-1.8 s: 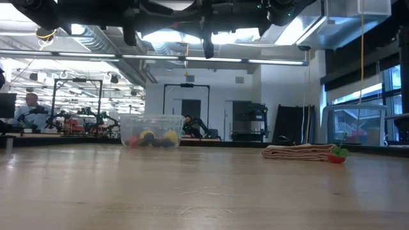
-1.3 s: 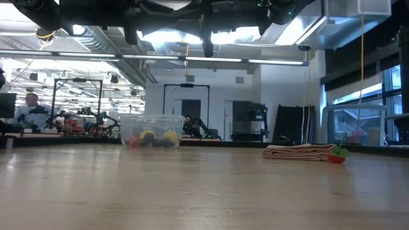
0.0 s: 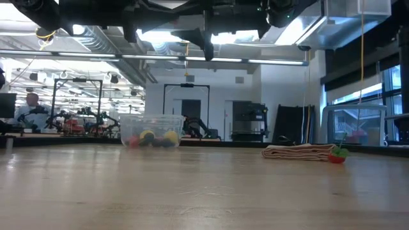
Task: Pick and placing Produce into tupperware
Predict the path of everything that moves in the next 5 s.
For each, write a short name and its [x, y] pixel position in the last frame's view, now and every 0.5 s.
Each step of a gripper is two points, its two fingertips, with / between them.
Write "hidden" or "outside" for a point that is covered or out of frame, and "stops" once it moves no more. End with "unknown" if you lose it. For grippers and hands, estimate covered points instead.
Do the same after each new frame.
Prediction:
pinkish-red round toy fruit: hidden hidden [147, 101] [141, 113] [134, 126] [128, 136] stops
toy strawberry with green stem: [337, 156] [337, 156] [337, 156] [337, 156] [337, 156] [337, 156] [337, 156] [337, 156] [337, 156] [333, 156] [302, 154]
robot's left gripper: [174, 14]/[175, 17] [167, 36]/[169, 38] [151, 95]/[154, 95] [143, 114]/[147, 115] [148, 115]/[154, 115] [169, 96]/[173, 88] [178, 64]/[172, 46] outside stops
robot's right gripper: [169, 11]/[171, 31] [180, 34]/[183, 57] [182, 41]/[186, 63] [189, 58]/[191, 77] [246, 105]/[254, 116] [296, 115]/[314, 119] [322, 120]/[346, 121] [325, 167]/[352, 167] [330, 172]/[349, 171] [332, 172]/[352, 172] [314, 156]/[333, 156]

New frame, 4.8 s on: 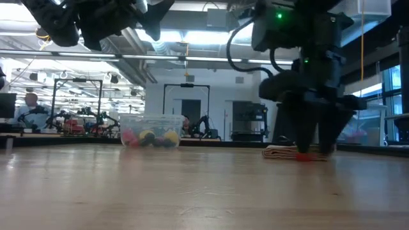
toy strawberry with green stem: [304, 155] [299, 154] [293, 154] [289, 154] [290, 154] [290, 154] [285, 153] [266, 153] [266, 153] [266, 153] [261, 152]
robot's right gripper: [307, 156]/[327, 157] [302, 154]/[323, 156] [283, 163]/[303, 165] [282, 163]/[301, 165] [278, 161]/[297, 162] [277, 161]/[295, 162] [285, 162]/[293, 162] [285, 162]/[286, 162] [282, 160]/[286, 161] [278, 158]/[282, 159] [272, 143]/[275, 143]

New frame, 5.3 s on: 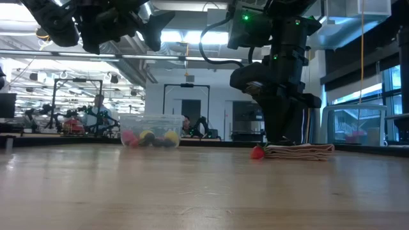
toy strawberry with green stem: [259, 152] [258, 152] [258, 152] [258, 152] [258, 152] [258, 152] [259, 152] [259, 152] [253, 152] [208, 106] [173, 93]
robot's left gripper: [174, 12]/outside [174, 13]/outside [174, 13]/outside [174, 13]/outside [174, 14]/outside [174, 14]/outside [174, 14]/outside [175, 14]/outside [175, 14]/outside outside outside
robot's right gripper: [271, 143]/[274, 143] [269, 141]/[269, 141] [264, 136]/[265, 136] [261, 135]/[267, 137] [253, 134]/[260, 136] [257, 135]/[264, 137] [266, 136]/[273, 138] [267, 136]/[274, 138] [269, 137]/[270, 137] [216, 103]/[216, 103] [176, 74]/[176, 74]

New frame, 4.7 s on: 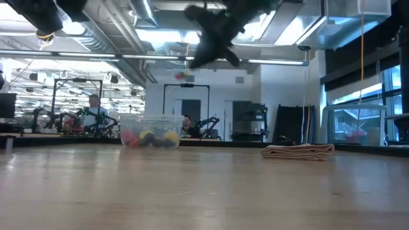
toy strawberry with green stem: [181, 75] [167, 104] [165, 116] [162, 129] [160, 136] stops
robot's right gripper: [192, 72]/[192, 72] [175, 95]/[175, 95] [172, 106]/[174, 106] [175, 90]/[183, 98] [232, 38]/[241, 49] [363, 62]/[366, 64] outside outside outside outside outside

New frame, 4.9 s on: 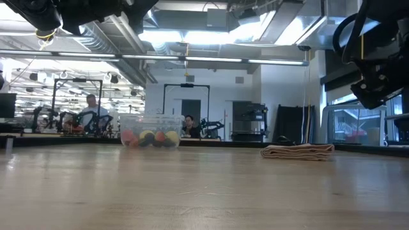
small red toy fruit: hidden hidden [341, 111] [308, 92] [253, 61] [199, 30] hidden hidden hidden hidden hidden
robot's left gripper: outside outside outside outside [161, 6]/outside [168, 16]/[169, 15] [170, 16]/[173, 16] [171, 14]/[173, 15] [172, 14]/[173, 15] [172, 14]/[173, 15] [169, 25]/[172, 25]
robot's right gripper: outside outside outside [204, 58]/[207, 70] [176, 8]/[179, 18] [170, 10]/[174, 20] [165, 13]/[169, 23] [159, 11]/[163, 22] [158, 8]/[161, 19] [158, 8]/[161, 19] [170, 34]/[179, 54]

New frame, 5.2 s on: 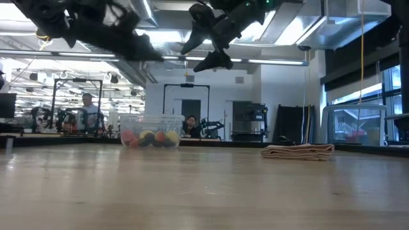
small red toy fruit: hidden [155, 92] [157, 118] [160, 132] stops
robot's left gripper: [160, 56]/[164, 56] [156, 95]/[161, 93] [157, 120]/[162, 118] [158, 121]/[164, 119] [174, 43]/[177, 37] [124, 2]/outside [114, 21]/[111, 11] [118, 56]/[117, 47] [117, 71]/[118, 64] stops
robot's right gripper: [181, 53]/[193, 70] [180, 52]/[193, 70] [179, 50]/[191, 68] [180, 51]/[192, 70] [208, 19]/[217, 34] outside/[272, 17] [307, 12]/[303, 34] [323, 16]/[313, 38] [330, 15]/[318, 37] [322, 27]/[317, 45] [319, 34]/[315, 49]

